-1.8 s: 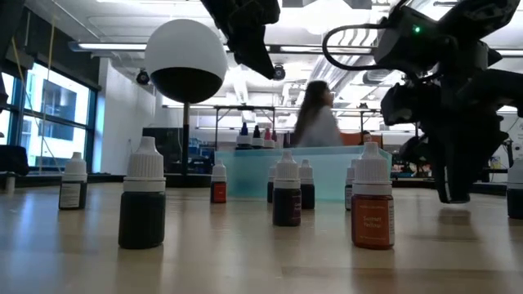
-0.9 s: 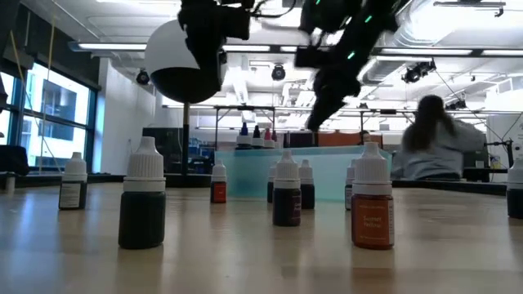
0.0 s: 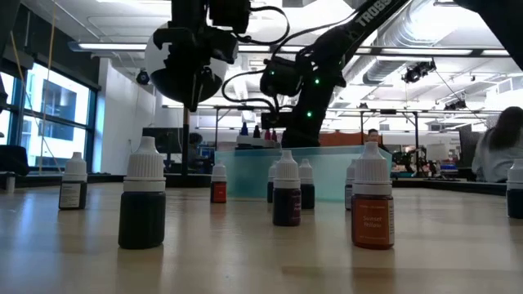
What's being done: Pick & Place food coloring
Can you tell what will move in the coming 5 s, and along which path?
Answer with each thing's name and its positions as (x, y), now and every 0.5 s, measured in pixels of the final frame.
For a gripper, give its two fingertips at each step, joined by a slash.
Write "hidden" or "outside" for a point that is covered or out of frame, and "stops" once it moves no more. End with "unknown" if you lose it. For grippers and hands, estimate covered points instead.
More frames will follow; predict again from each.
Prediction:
robot's left gripper: (192, 111)/(189, 109) (192, 111)/(188, 109) (196, 111)/(193, 109) (201, 111)/(198, 108) (208, 110)/(206, 107) (215, 107)/(212, 103) (215, 107)/(213, 102) (215, 107)/(213, 102) (179, 98)/(173, 90) (104, 101)/(84, 88) (117, 109)/(99, 100)
robot's right gripper: (287, 184)/(287, 182) (283, 186)/(283, 183) (296, 148)/(295, 146) (413, 108)/(398, 114) (513, 133)/(487, 140) outside/(518, 190) outside/(518, 215) outside/(520, 214) (388, 110)/(384, 112) (316, 141)/(315, 142) (305, 177)/(304, 176)

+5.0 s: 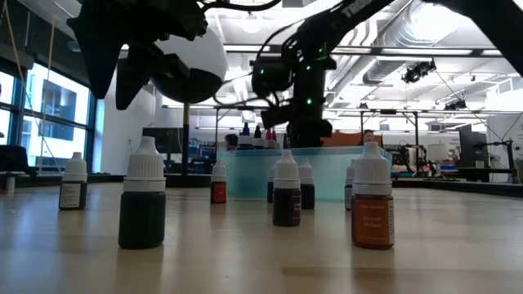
robot's left gripper: (117, 109)/(99, 100) (111, 106)/(94, 96) (111, 106)/(94, 96) (121, 106)/(104, 96) (137, 109)/(127, 101) (133, 147)/(122, 144) (153, 156)/(145, 154) (137, 183)/(128, 182) (136, 193)/(127, 193) (147, 181)/(143, 181) (254, 87)/(253, 86)
robot's right gripper: (305, 177)/(304, 176) (307, 180)/(306, 179) (306, 180)/(305, 179) (318, 164)/(316, 162) (330, 89)/(327, 91) (378, 106)/(376, 110) (381, 134)/(379, 137) (373, 125)/(371, 128) (364, 117)/(362, 121) stops

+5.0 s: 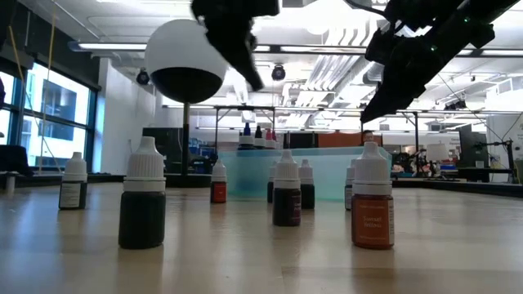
small red food coloring bottle: (218, 183) (218, 183) (218, 183) (218, 183) (218, 183) (218, 183) (218, 183) (218, 183) (218, 183) (212, 183) (201, 183)
robot's left gripper: (254, 87)/(253, 86) (288, 122)/(287, 122) (286, 155)/(285, 155) (277, 163)/(276, 162) (266, 177)/(264, 177) (268, 177)/(265, 177) (268, 177)/(264, 176) (266, 119)/(263, 114) (249, 77)/(249, 64) (190, 97)/(184, 93) (210, 156)/(205, 156)
robot's right gripper: (363, 118)/(362, 121) (363, 118)/(362, 122) (373, 125)/(371, 128) (373, 125)/(370, 128) (373, 124)/(371, 128) (373, 124)/(371, 128) (373, 124)/(371, 128) (374, 124)/(371, 128) (382, 130)/(379, 134) (391, 135)/(389, 138) (383, 127)/(380, 131)

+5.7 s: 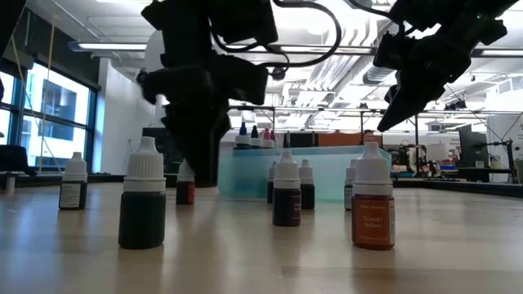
small red food coloring bottle: (186, 183) (182, 183) (181, 183) (187, 178) (213, 156) (270, 105) hidden hidden hidden hidden hidden
robot's left gripper: (211, 184)/(206, 185) (190, 187)/(183, 187) (176, 199)/(168, 199) (184, 198)/(178, 198) (215, 168)/(212, 167) (274, 117)/(274, 116) (275, 156)/(276, 155) (271, 173)/(271, 173) (273, 173)/(272, 174) (273, 174)/(273, 175) (267, 124)/(266, 121)

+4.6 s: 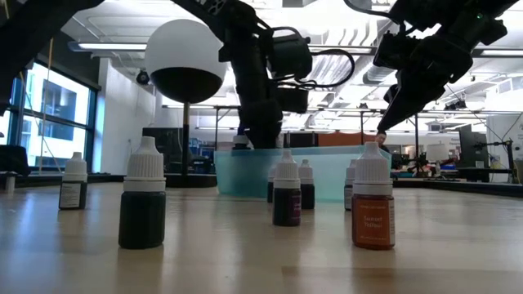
small white-labelled food coloring bottle: (353, 186) (353, 186) (353, 186) (353, 186) hidden hidden hidden (318, 93) hidden hidden hidden
robot's left gripper: (273, 171)/(273, 172) (256, 113)/(255, 110) (205, 109)/(202, 104) (157, 116)/(152, 115) (195, 126)/(194, 123) (208, 137)/(206, 132) (209, 136)/(207, 131) (213, 135)/(213, 131) stops
robot's right gripper: (383, 127)/(380, 130) (389, 123)/(384, 128) (371, 103)/(359, 110) (360, 150)/(346, 156) (351, 179)/(340, 180) (380, 181)/(367, 182) (379, 184)/(373, 185) (338, 102)/(334, 104) (311, 150)/(312, 150) (318, 178)/(319, 177) (319, 179)/(320, 177)

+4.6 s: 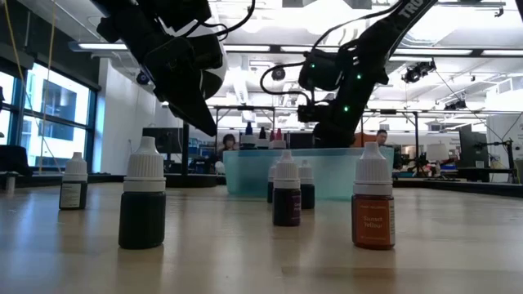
small dark food coloring bottle: (306, 186) (306, 186) (306, 186) (306, 186) (307, 185) (307, 163) (301, 151) hidden hidden hidden hidden
robot's right gripper: (318, 178)/(319, 177) (322, 176)/(323, 175) (322, 143)/(318, 144) (295, 143)/(286, 150) (301, 177)/(293, 180) (298, 156)/(295, 158) (299, 113)/(299, 112) (285, 159)/(286, 159) (285, 172)/(286, 171) (284, 173)/(285, 171) (280, 116)/(279, 117)

